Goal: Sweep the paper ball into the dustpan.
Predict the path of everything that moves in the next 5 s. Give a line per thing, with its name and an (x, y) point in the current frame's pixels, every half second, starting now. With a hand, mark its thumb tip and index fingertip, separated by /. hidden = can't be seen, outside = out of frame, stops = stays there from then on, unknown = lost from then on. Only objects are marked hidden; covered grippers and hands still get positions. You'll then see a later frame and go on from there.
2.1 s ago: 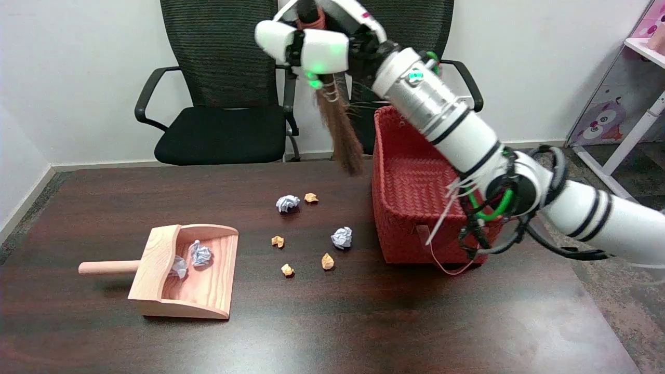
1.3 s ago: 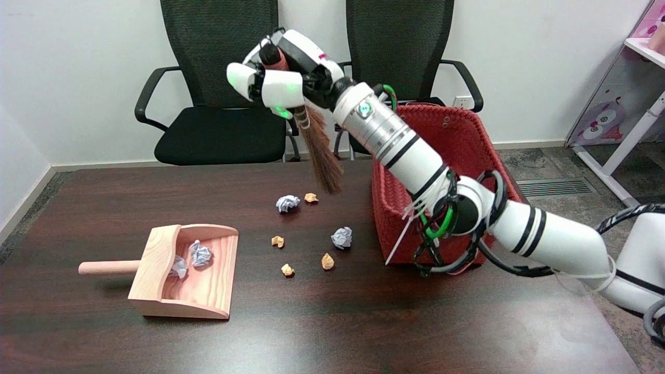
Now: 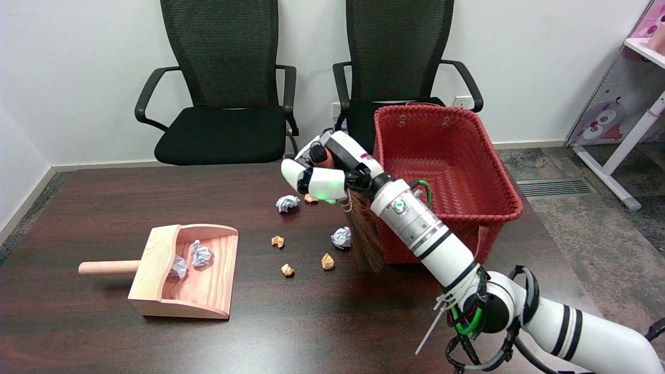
brown straw hand broom: (349, 214) (338, 221) (327, 228) (316, 235) (295, 231) (284, 217) (291, 201) (320, 189) (329, 200) (296, 205) (267, 196)
gray crumpled paper ball: (342, 238) (334, 240) (326, 243) (318, 245) (289, 253) (268, 259) stops
small orange paper ball: (287, 270) (287, 270) (287, 270) (287, 270) (284, 271) (272, 274) stops
small orange paper ball: (327, 262) (327, 262) (326, 262) (325, 263) hidden hidden (284, 277) stops
white five-fingered robot hand: (303, 181)/(311, 193) (288, 185)/(297, 198) (274, 190)/(283, 202) (259, 194)/(269, 207) (253, 176)/(262, 187) (263, 146)/(269, 160) (284, 124)/(285, 137) (314, 118)/(314, 131) (294, 150)/(301, 165) (232, 198)/(241, 204) (184, 219)/(195, 217)

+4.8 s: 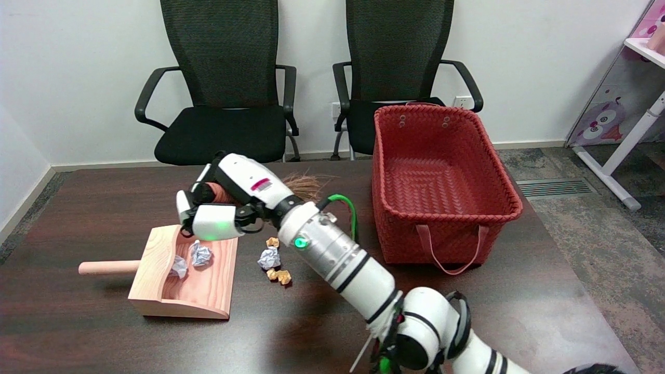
brown straw hand broom: (265, 192) (269, 202) (262, 210) (257, 247) (236, 252) (223, 245) (210, 237) (224, 218) (258, 201) (278, 178) (293, 154)
gray crumpled paper ball: (269, 259) (269, 259) (269, 259) (267, 263) hidden hidden (180, 286) stops
small orange paper ball: (272, 242) (272, 242) hidden hidden hidden hidden hidden hidden (203, 245) stops
small orange paper ball: (272, 274) (272, 274) (272, 274) (271, 275) hidden hidden (170, 282) stops
small orange paper ball: (284, 277) (284, 277) (284, 277) hidden hidden hidden hidden (199, 294) stops
white five-fingered robot hand: (188, 221)/(197, 219) (178, 215)/(190, 213) (173, 211)/(187, 211) (173, 207)/(187, 212) (169, 192)/(184, 201) (201, 168)/(205, 179) (232, 144)/(226, 157) (255, 123)/(250, 139) (276, 113)/(272, 129) (275, 96)/(276, 111) (267, 76)/(273, 91)

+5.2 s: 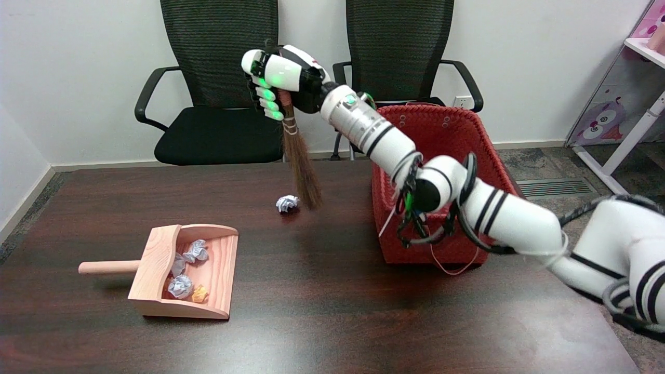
brown straw hand broom: (297, 144) (303, 136) (300, 139) (299, 147) (307, 155) (305, 170) (293, 190) (279, 203) (270, 214) (275, 224) (279, 222)
gray crumpled paper ball: (288, 204) (288, 204) (288, 204) (288, 204) (288, 204) (288, 204) (287, 204) (287, 205) hidden (264, 218) (264, 218)
small orange paper ball: hidden (311, 197) (311, 197) (311, 197) (311, 197) (311, 197) (311, 197) hidden hidden hidden (285, 241)
white five-fingered robot hand: (258, 68)/(267, 84) (249, 72)/(262, 87) (243, 80)/(258, 96) (240, 98)/(256, 111) (241, 122)/(257, 132) (235, 151)/(250, 156) (220, 175)/(236, 177) (206, 189)/(221, 190) (196, 195)/(211, 198) (203, 196)/(215, 203) (221, 178)/(228, 188)

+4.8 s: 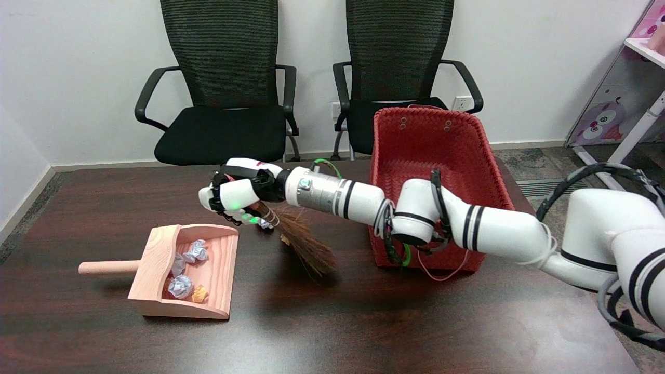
brown straw hand broom: (285, 231) (270, 209) (254, 187) (251, 170) (254, 155) (257, 157) (256, 185) (255, 214) (249, 233) (227, 231) (203, 201)
gray crumpled paper ball: (264, 218) (264, 218) (264, 218) (264, 218) (264, 218) (264, 218) hidden hidden hidden (212, 256) hidden
small orange paper ball: (286, 239) (283, 243) (281, 247) (279, 248) (279, 248) (279, 248) hidden hidden hidden hidden (238, 287)
white five-fingered robot hand: (215, 197)/(223, 206) (231, 150)/(235, 162) (247, 102)/(247, 119) (234, 92)/(236, 108) (202, 106)/(210, 118) (179, 138)/(192, 143) (176, 173)/(190, 175) (174, 195)/(189, 198) (173, 198)/(186, 206) (179, 159)/(188, 176) (221, 101)/(216, 119)

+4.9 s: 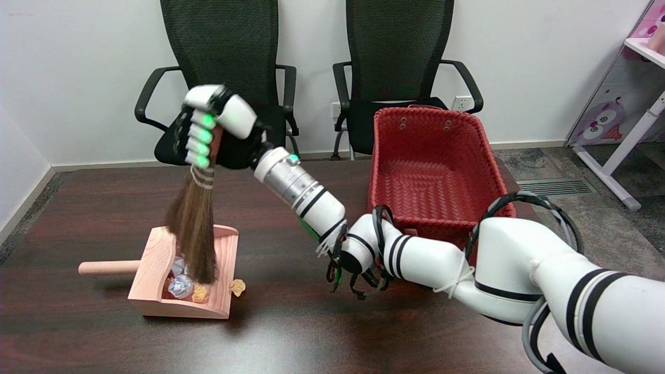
brown straw hand broom: (198, 204) (224, 191) (249, 179) (274, 166) (282, 202) (282, 223) (272, 228) (262, 223) (252, 231) (241, 246) (231, 257)
white five-fingered robot hand: (216, 102)/(211, 121) (240, 97)/(235, 114) (263, 91)/(259, 108) (287, 86)/(284, 102) (271, 125)/(272, 141) (243, 161)/(248, 175) (201, 195)/(211, 203) (170, 215)/(184, 214) (157, 232)/(173, 229) (146, 245)/(162, 242) (144, 247)/(160, 245)

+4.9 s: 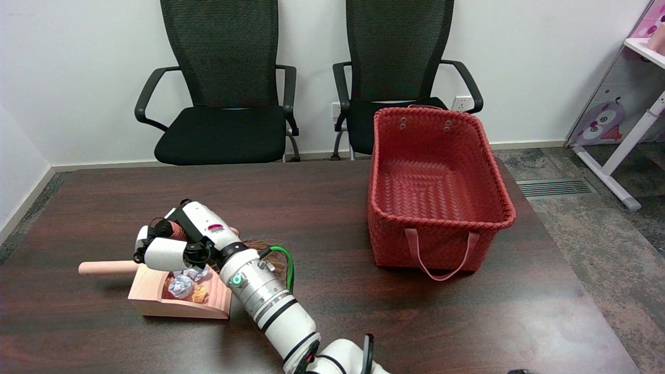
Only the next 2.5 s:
brown straw hand broom: (233, 256) (221, 262) (210, 268) (212, 254) (230, 225) (280, 192)
white five-fingered robot hand: (139, 252)/(156, 249) (164, 225)/(174, 229) (189, 197)/(192, 208) (223, 168)/(220, 182) (261, 139)/(255, 154) (298, 114)/(293, 127)

